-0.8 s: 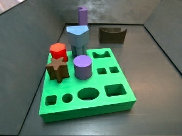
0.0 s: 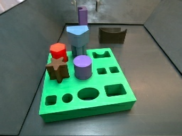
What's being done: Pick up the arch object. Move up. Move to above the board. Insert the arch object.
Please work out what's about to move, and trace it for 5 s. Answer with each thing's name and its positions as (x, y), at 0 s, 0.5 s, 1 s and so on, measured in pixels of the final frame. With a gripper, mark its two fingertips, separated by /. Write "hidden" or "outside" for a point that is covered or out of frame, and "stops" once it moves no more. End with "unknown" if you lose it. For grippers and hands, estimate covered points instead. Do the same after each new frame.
purple arch block: (83, 24) (85, 24) (87, 24) (86, 24) (86, 15) (83, 9) (80, 2) (76, 1) (76, 2) (79, 4) (86, 5)
gripper: (96, 11)/(78, 11) (93, 19)/(83, 19) (93, 19)/(85, 19) (92, 18)/(84, 19) (93, 9)/(84, 9) outside outside outside outside outside outside

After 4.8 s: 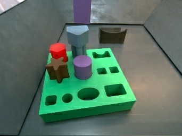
purple arch block: (82, 5) (91, 5) (100, 6) (103, 6) (102, 8) (103, 9) (110, 12) (114, 21) (106, 32) (105, 33) (106, 33)
gripper: outside outside outside outside outside outside outside (119, 16)/(116, 11) (108, 28)/(106, 23) (107, 31)/(105, 25) (109, 30)/(106, 25)

